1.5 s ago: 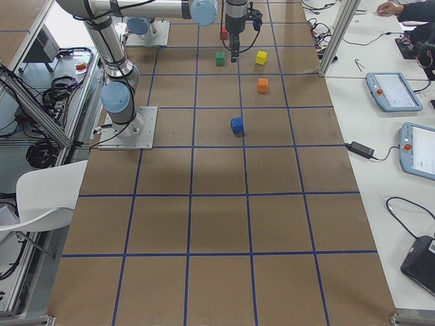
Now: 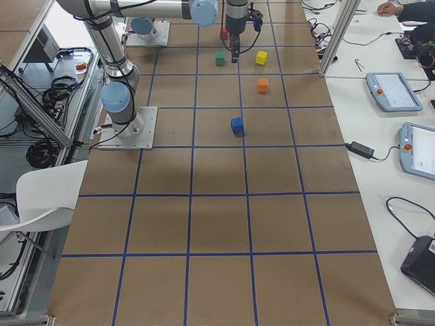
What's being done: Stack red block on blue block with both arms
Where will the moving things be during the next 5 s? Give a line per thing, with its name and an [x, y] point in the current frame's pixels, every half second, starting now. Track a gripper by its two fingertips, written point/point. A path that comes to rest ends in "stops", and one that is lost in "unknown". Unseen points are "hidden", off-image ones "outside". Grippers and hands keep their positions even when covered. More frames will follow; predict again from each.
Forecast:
red block: [224, 33] [224, 33] [224, 33] [224, 33] [226, 34] [229, 39] [233, 50] [236, 62] [238, 67] stops
robot's left gripper: outside/[231, 1] [232, 11]/[231, 18] [226, 20]/[226, 28] [224, 27]/[223, 34] [227, 31]/[226, 36] [233, 32]/[232, 37] [239, 44]/[239, 49] [239, 59]/[239, 65] [243, 63]/[242, 69] [248, 40]/[247, 49] [237, 2]/[235, 10]

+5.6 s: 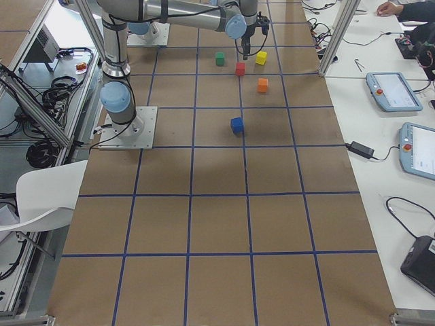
red block: [240, 69] [240, 69] [240, 69] [239, 69] [238, 69] [240, 69] [245, 67] [246, 76] [243, 95] [241, 104] [240, 113]
robot's right gripper: [243, 47]/[245, 60] [242, 48]/[242, 60] [243, 57]/[243, 68] [243, 63]/[243, 74] [240, 65]/[239, 74] [237, 64]/[236, 71] [243, 59]/[243, 66] [248, 74]/[247, 82] [242, 93]/[243, 102] [240, 107]/[243, 115] [238, 111]/[242, 120]

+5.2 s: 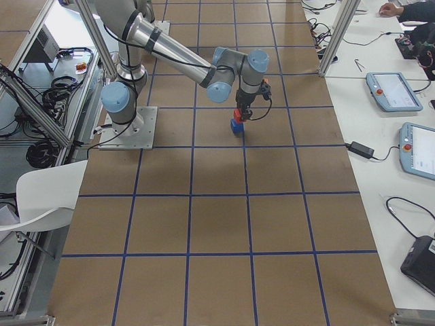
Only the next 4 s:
robot's right gripper: [238, 112]/[242, 121] [238, 113]/[241, 122] [237, 114]/[240, 122] [237, 110]/[242, 124] [239, 102]/[243, 117] [237, 78]/[240, 93] [233, 58]/[234, 71] [226, 47]/[227, 60] [225, 46]/[226, 59]

